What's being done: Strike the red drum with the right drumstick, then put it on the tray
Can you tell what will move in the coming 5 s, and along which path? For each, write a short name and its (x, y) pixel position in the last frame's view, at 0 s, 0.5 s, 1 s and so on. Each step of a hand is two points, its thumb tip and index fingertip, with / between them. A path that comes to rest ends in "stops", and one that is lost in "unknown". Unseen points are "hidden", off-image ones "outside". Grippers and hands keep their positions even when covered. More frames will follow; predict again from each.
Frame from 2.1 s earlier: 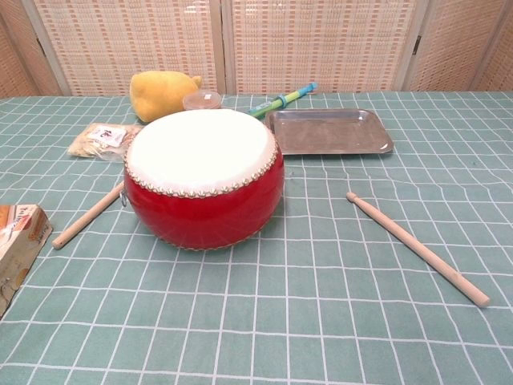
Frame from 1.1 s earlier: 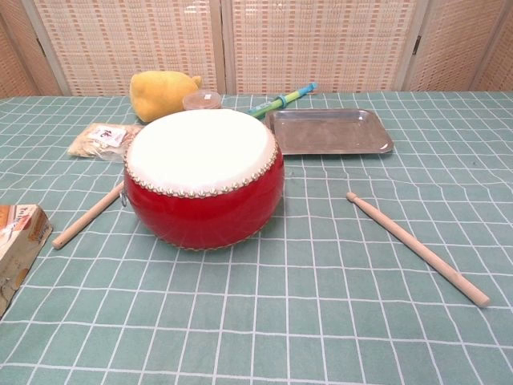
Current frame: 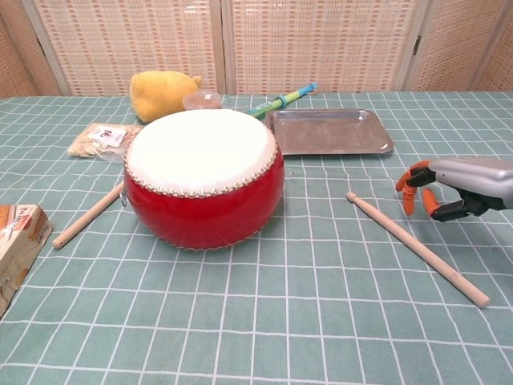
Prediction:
wooden drumstick: (418, 249) (411, 247) (384, 251) (380, 252) (379, 252) (389, 234) (386, 237) (386, 237) (387, 237) (382, 213) (388, 172)
right robot hand: (426, 190)/(409, 213) (395, 195)/(378, 217) (367, 218)/(348, 224) (379, 252)/(357, 206) (391, 263)/(371, 209) (407, 231)/(394, 185) (367, 242)/(362, 223) (368, 252)/(353, 236) (369, 252)/(360, 240) (366, 219)/(364, 206) (381, 165)/(379, 157)

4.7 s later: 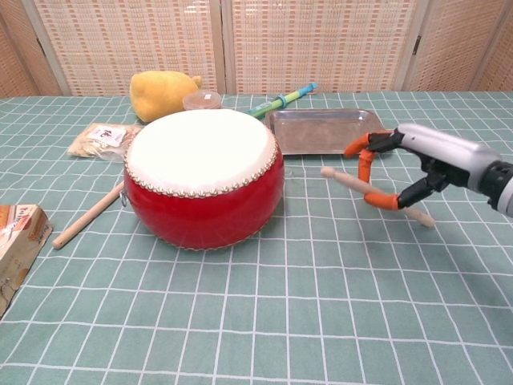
wooden drumstick: (378, 197) (394, 156) (395, 138) (399, 152) (406, 159) (389, 164) (377, 188) (386, 196) (407, 141) (378, 95) (318, 87)
right robot hand: (366, 197)/(364, 184) (391, 144)/(389, 139) (399, 120)/(396, 118) (389, 139)/(379, 133) (376, 161)/(363, 156) (362, 187)/(354, 181) (349, 206)/(358, 199) (348, 205)/(385, 200) (363, 157)/(414, 153) (339, 129)/(390, 114) (305, 126)/(341, 105)

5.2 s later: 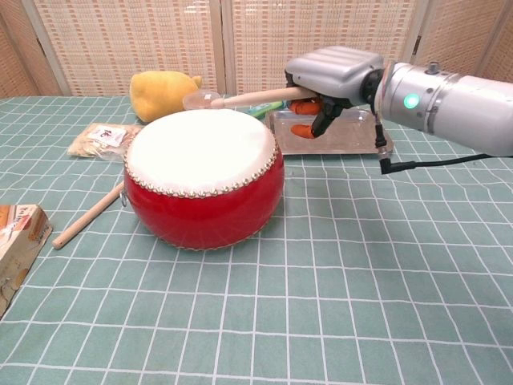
wooden drumstick: (290, 94) (281, 101) (274, 78) (282, 91) (281, 78) (286, 104) (290, 103) (290, 91) (284, 69) (290, 90) (288, 98)
right robot hand: (292, 129)/(318, 108) (286, 130)/(308, 111) (275, 112)/(300, 92) (286, 119)/(308, 102) (284, 104)/(309, 90) (289, 124)/(312, 114) (292, 122)/(314, 113) (292, 109)/(315, 100) (284, 93)/(309, 84) (292, 108)/(314, 101) (288, 118)/(312, 110)

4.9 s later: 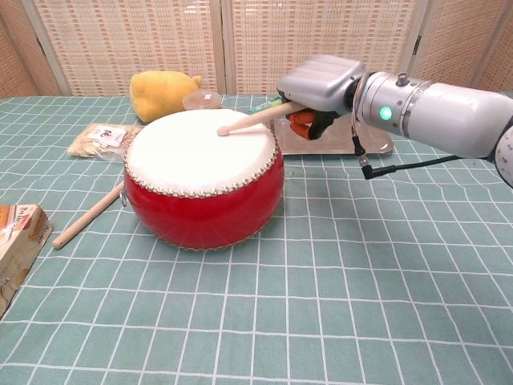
wooden drumstick: (290, 107) (280, 65) (289, 89) (319, 92) (333, 95) (327, 97) (321, 111) (296, 121) (293, 124) (304, 135) (307, 138)
right robot hand: (291, 125)/(313, 117) (278, 88)/(305, 82) (288, 109)/(312, 102) (318, 112)/(337, 104) (331, 115)/(347, 108) (324, 117)/(335, 109) (326, 121)/(327, 99) (331, 118)/(328, 84) (370, 98)/(363, 58) (471, 98)/(460, 45) outside

